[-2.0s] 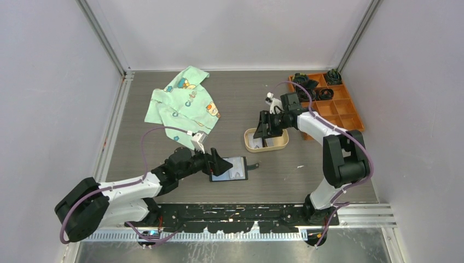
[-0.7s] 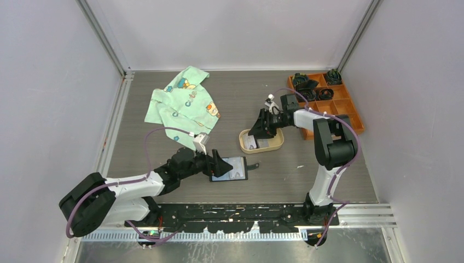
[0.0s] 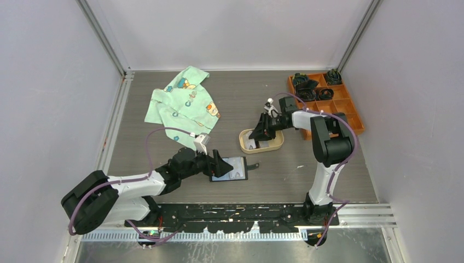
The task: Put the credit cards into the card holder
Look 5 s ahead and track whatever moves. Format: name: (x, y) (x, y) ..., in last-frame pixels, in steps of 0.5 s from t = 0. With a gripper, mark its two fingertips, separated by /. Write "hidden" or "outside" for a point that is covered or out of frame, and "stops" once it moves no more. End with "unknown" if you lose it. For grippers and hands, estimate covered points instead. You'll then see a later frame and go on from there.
silver credit card: (254, 141) (254, 140) (254, 139) (254, 139) (255, 139) (258, 136) (261, 129) (243, 133) (238, 137) (239, 152) (241, 167)
robot's left gripper: (221, 163)/(233, 167) (221, 163)/(233, 167) (221, 162)/(232, 165) (220, 163)/(231, 166) (220, 163)/(231, 166) (219, 163)/(230, 166) (223, 160)/(231, 163) (233, 148)/(239, 150) (235, 139)/(237, 140) (233, 142)/(233, 142) (237, 168)/(238, 168)
robot's right gripper: (249, 138)/(251, 140) (247, 144)/(249, 145) (252, 142)/(252, 143) (252, 141)/(253, 142) (255, 140)/(257, 141) (262, 139)/(262, 139) (264, 130)/(264, 130) (246, 134)/(246, 134) (241, 139)/(241, 139) (244, 149)/(244, 144) (252, 171)/(248, 161)

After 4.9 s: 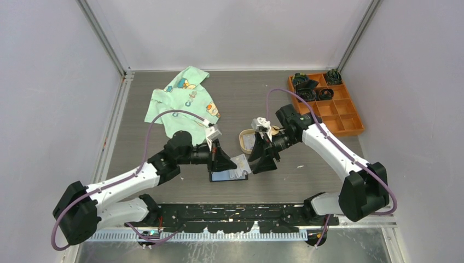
silver credit card: (241, 166) (242, 173) (239, 171) (239, 170) (237, 169) (228, 169) (222, 168) (220, 165) (222, 165) stops
robot's left gripper: (237, 166)/(237, 166) (238, 173)/(239, 173) (234, 169)/(237, 176) (231, 160)/(234, 166) (235, 163)/(236, 163) (220, 163)/(220, 164) (216, 163)/(217, 163) (214, 159)/(215, 159) (215, 156)/(215, 156) (220, 159)/(220, 158) (219, 157)/(220, 157)
robot's right gripper: (253, 171)/(248, 160) (247, 170)/(245, 166) (243, 168)/(243, 168) (242, 164)/(242, 164) (242, 163)/(241, 161) (248, 162)/(249, 157) (249, 171)/(248, 167) stops

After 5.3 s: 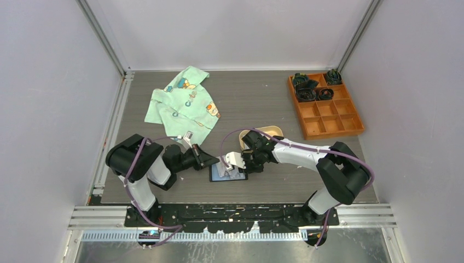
silver credit card: (225, 167) (227, 171) (229, 172) (230, 172) (231, 172) (232, 172) (233, 172) (235, 171) stops
robot's left gripper: (219, 159)/(219, 159) (220, 162)/(220, 162) (222, 163)/(222, 163) (223, 163)/(224, 162) (225, 163)/(225, 163) (228, 162)/(228, 162) stops
robot's right gripper: (248, 172)/(248, 170) (248, 172)/(247, 170) (248, 172)/(247, 170) (247, 172)/(246, 169) (247, 172)/(246, 169) (247, 172)/(246, 169) (247, 171)/(246, 167) (226, 171)/(226, 171) (220, 168)/(220, 168) (225, 166)/(225, 166) (231, 168)/(231, 168)

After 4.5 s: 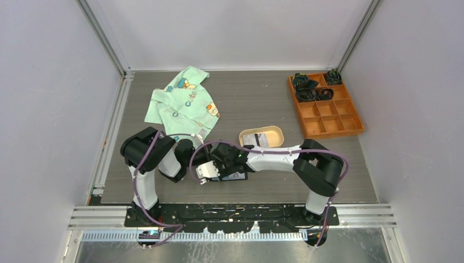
robot's left gripper: (228, 161)/(229, 160) (228, 161)/(229, 160) (218, 152)/(221, 151) (196, 155)/(207, 157) (200, 175)/(210, 171) (202, 176)/(210, 172) (209, 176)/(216, 172) (211, 173)/(217, 170) (215, 175)/(220, 173) (221, 171)/(221, 171) (217, 173)/(218, 173)
robot's right gripper: (224, 166)/(224, 166) (231, 168)/(231, 167) (239, 164)/(238, 161) (244, 166)/(243, 160) (247, 171)/(246, 165) (249, 173)/(247, 167) (249, 173)/(247, 167) (249, 173)/(247, 167) (249, 173)/(247, 167) (249, 173)/(247, 168) (244, 169)/(244, 164)

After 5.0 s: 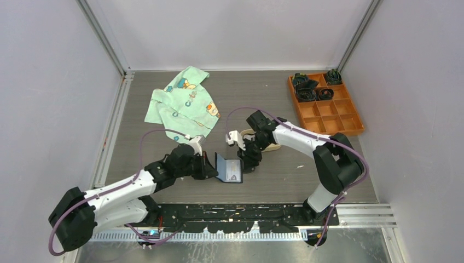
robot's left gripper: (217, 173)/(217, 173) (215, 176)/(215, 176) (224, 178)/(225, 178) (232, 178)/(238, 180) (234, 175)/(239, 177) (209, 177)/(219, 179) (213, 180)/(221, 181) (230, 181)/(236, 182) (231, 174)/(238, 177) (221, 168)/(229, 171) (221, 171)/(228, 174)
robot's right gripper: (244, 168)/(244, 163) (237, 162)/(238, 160) (237, 162)/(238, 162) (236, 158)/(237, 158) (229, 163)/(230, 163) (235, 163)/(236, 162) (250, 176)/(247, 163) (255, 172)/(253, 163) (254, 167)/(255, 163) (253, 154)/(253, 153) (247, 151)/(250, 148)

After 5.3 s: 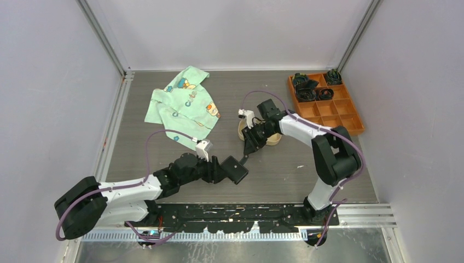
robot's left gripper: (222, 170)/(229, 172) (221, 169)/(230, 172) (221, 169)/(230, 173) (221, 169)/(230, 173) (221, 170)/(230, 173) (224, 165)/(230, 166) (232, 165)/(234, 165) stops
robot's right gripper: (245, 153)/(248, 151) (246, 156)/(249, 155) (246, 157)/(248, 156) (246, 156)/(247, 155) (246, 156)/(246, 156) (246, 154)/(246, 154) (243, 156)/(243, 156) (243, 161)/(243, 161) (241, 163)/(241, 163) stops

